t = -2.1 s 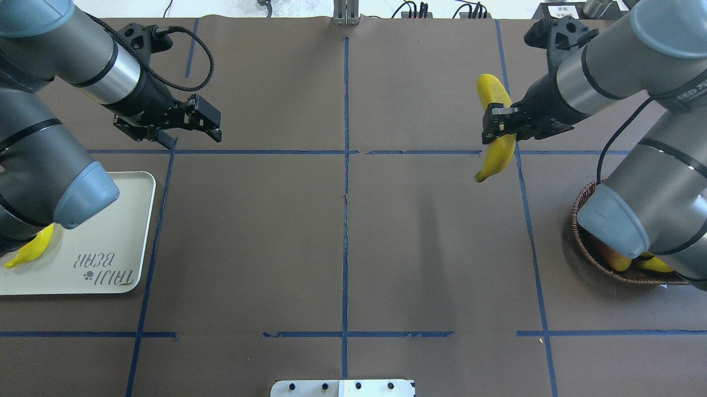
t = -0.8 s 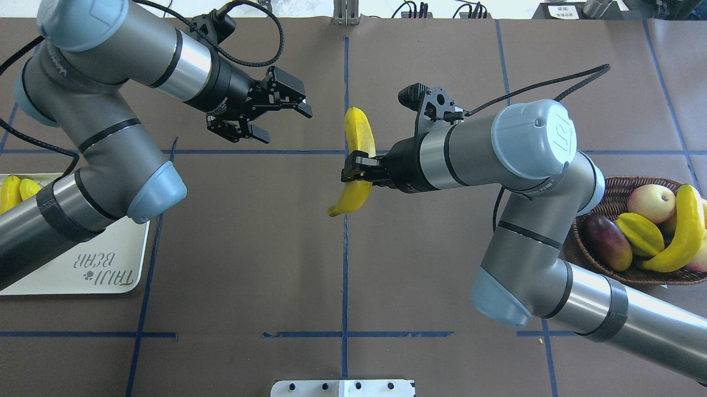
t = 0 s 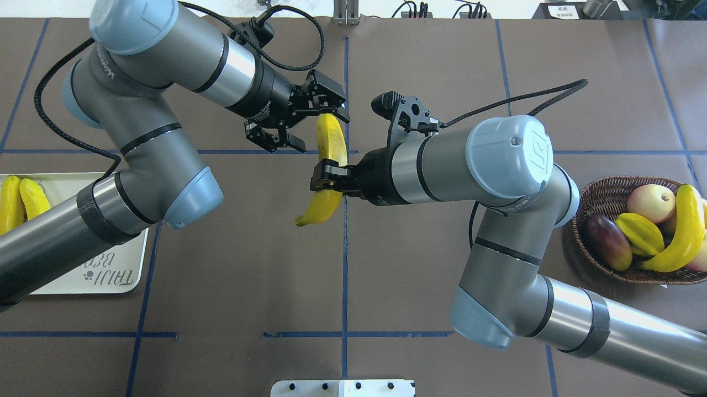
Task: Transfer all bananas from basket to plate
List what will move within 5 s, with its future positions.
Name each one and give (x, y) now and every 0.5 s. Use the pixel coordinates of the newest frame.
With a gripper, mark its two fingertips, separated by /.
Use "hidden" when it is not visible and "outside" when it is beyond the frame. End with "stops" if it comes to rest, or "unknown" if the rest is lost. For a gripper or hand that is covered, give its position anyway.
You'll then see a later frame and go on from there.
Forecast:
yellow banana: (329, 172) (326, 175) (326, 176) (323, 174) (318, 168) (260, 144) (192, 133) (118, 168) (68, 203) (65, 209) (64, 212)
robot's left gripper: (306, 146)/(346, 120) (313, 159)/(351, 135) (328, 156)/(344, 146) (329, 154)/(344, 145) (323, 148)/(337, 138) (261, 125)/(274, 115) (181, 111)/(193, 100) (105, 150)/(117, 141) (60, 182)/(75, 175) (52, 187)/(73, 177) (41, 174)/(78, 155)
robot's right gripper: (313, 184)/(331, 189) (310, 183)/(328, 188) (310, 183)/(328, 188) (305, 176)/(340, 187) (310, 165)/(354, 180) (345, 153)/(389, 170) (393, 145)/(439, 161) (449, 139)/(496, 145) (471, 136)/(518, 140) (472, 135)/(519, 138) (481, 128)/(527, 132)

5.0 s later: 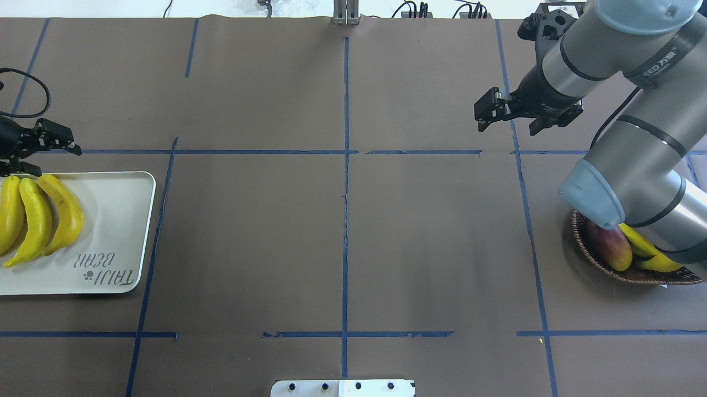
robot's left gripper: (40, 173)/(78, 154) (26, 150)/(67, 137) (44, 130)/(87, 123) (52, 129)/(95, 124) (56, 130)/(98, 124) stops
robot's right gripper: (482, 128)/(529, 131) (558, 139)/(604, 135) (654, 197)/(702, 189) (694, 216)/outside (700, 213)/outside (681, 228)/outside (676, 246)/outside (666, 245)/outside (668, 246)/(706, 258) (671, 247)/(693, 254) (674, 245)/(694, 251)

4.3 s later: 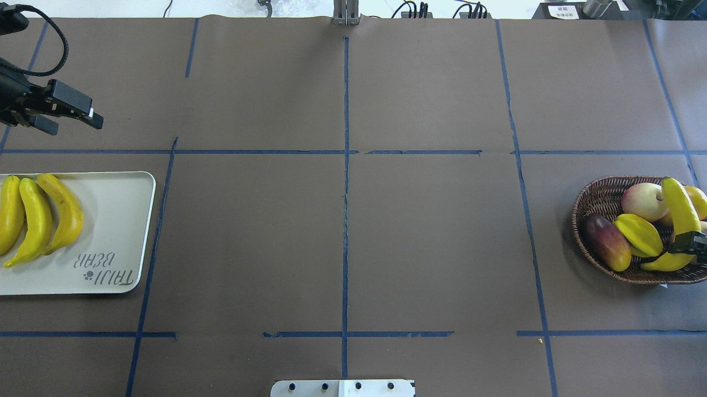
yellow banana: (680, 226) (682, 224) (684, 222) (642, 177) (541, 138) (455, 129) (391, 125) (344, 136) (330, 139) stops
robot's left gripper: (58, 129)/(100, 124) (58, 129)/(100, 124) (59, 129)/(101, 124) (70, 121)/(112, 114) (139, 113)/(181, 104) (188, 93)/(230, 77) (243, 96)/(283, 69) (278, 106)/(318, 76) (298, 115)/(338, 85) (308, 125)/(348, 97) (318, 126)/(346, 106)
robot's right gripper: (670, 247)/(695, 256) (672, 245)/(692, 251) (675, 244)/(696, 251) (635, 197)/(656, 203) (510, 154)/(531, 157) (420, 150)/(440, 154) (360, 154)/(380, 162) (328, 165)/(349, 173) (320, 166)/(341, 174) stops

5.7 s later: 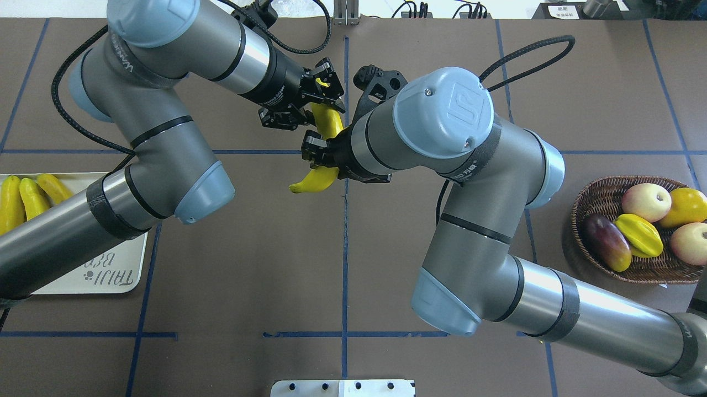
yellow banana: (326, 139) (302, 135) (267, 130) (193, 145) (127, 193) (84, 217) (87, 215) (91, 212) stops
robot's left gripper: (322, 123)/(341, 110) (310, 116)/(328, 104) (238, 107)/(253, 94) (163, 137)/(178, 123) (101, 180)/(117, 169) (74, 197)/(91, 188) (82, 194)/(100, 186) (50, 176)/(86, 160) outside/(10, 129) outside outside
robot's right gripper: (313, 160)/(342, 172) (315, 137)/(362, 157) (358, 111)/(404, 132) (426, 99)/(473, 111) (508, 84)/(556, 89) (544, 85)/(592, 86) (546, 85)/(593, 86) (554, 85)/(601, 85) (637, 101)/(684, 95) outside outside

